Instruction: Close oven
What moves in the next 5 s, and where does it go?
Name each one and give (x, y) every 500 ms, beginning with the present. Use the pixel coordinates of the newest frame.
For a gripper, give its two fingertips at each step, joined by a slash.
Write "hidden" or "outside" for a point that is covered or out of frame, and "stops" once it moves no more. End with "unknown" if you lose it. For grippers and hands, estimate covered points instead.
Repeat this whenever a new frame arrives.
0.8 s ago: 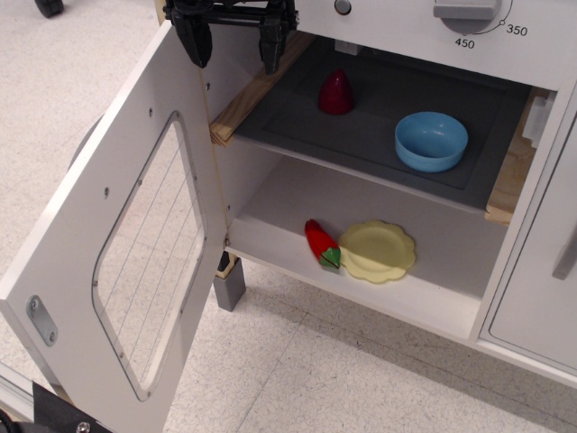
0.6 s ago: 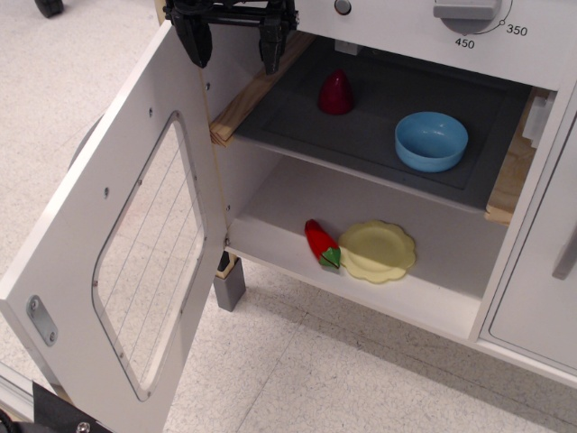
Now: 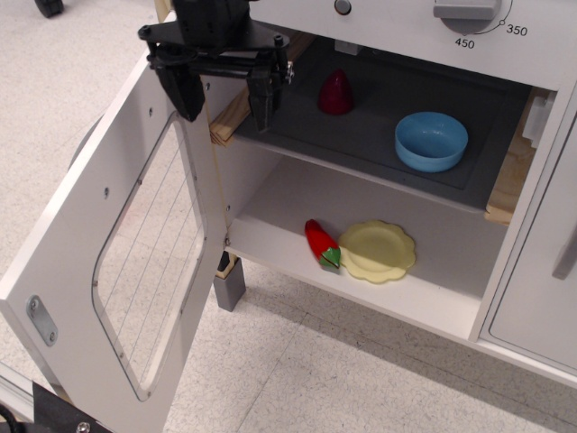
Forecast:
white oven door with window: (124, 251) (124, 251) (124, 251) (133, 253) (141, 256) (224, 249) (295, 229) (324, 218) (325, 217) stops
black robot gripper: (191, 120)/(262, 130) (124, 111)/(204, 125) (65, 106)/(143, 119) (79, 133)/(165, 149) (94, 161)/(188, 179) (183, 165)/(268, 166) (259, 143)/(341, 137) (282, 113)/(368, 107) (252, 178)/(334, 189) (248, 254)/(325, 272) (318, 261)/(388, 280)

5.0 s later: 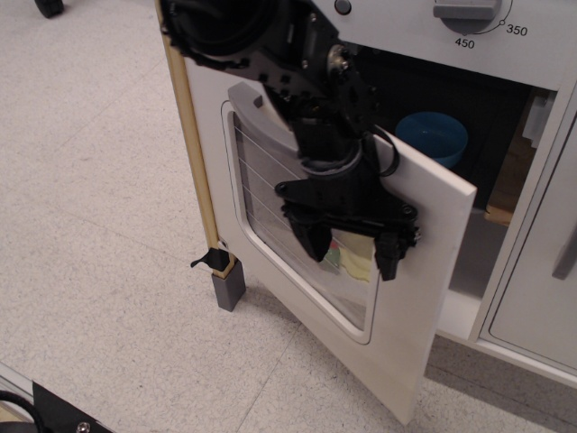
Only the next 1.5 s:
white oven door with window: (328, 215) (342, 197) (352, 181) (357, 170)
black robot gripper: (318, 261)/(388, 280) (351, 236)/(421, 253) (377, 211)/(447, 223) (394, 194)/(463, 202)

